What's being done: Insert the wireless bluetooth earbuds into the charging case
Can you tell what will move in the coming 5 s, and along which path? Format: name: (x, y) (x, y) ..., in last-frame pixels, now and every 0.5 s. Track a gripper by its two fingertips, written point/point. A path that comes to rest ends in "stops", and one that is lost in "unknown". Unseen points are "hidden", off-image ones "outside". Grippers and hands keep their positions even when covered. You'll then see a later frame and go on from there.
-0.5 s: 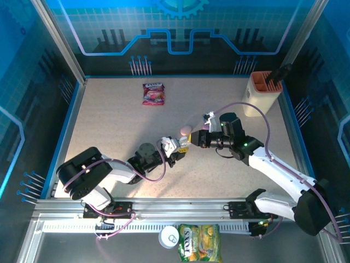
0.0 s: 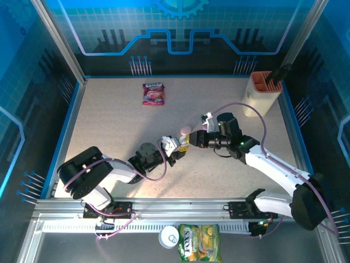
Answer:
robot's left gripper: (186, 144)/(188, 147) (186, 144)/(187, 147) (186, 144)/(188, 147) (186, 143)/(188, 146) (185, 143)/(187, 147) (185, 143)/(187, 147) (183, 144)/(184, 147) (174, 150)/(176, 152) (172, 153)/(174, 155) (174, 155)/(177, 157) (168, 150)/(180, 159)
robot's right gripper: (187, 139)/(188, 139) (187, 140)/(188, 140) (186, 141)/(188, 141) (189, 139)/(196, 141) (184, 133)/(194, 132) (181, 136)/(194, 134) (193, 142)/(205, 137) (194, 151)/(203, 143) (192, 153)/(201, 145) (192, 154)/(200, 146) (197, 147)/(208, 139)

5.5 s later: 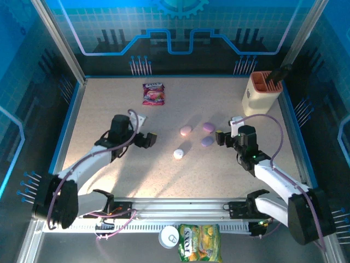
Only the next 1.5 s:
robot's left gripper: (139, 128)/(155, 136) (117, 128)/(135, 131) (117, 125)/(135, 126) (117, 122)/(134, 123)
robot's right gripper: (220, 131)/(238, 127) (228, 126)/(246, 124) (225, 125)/(242, 122) (224, 125)/(242, 121)

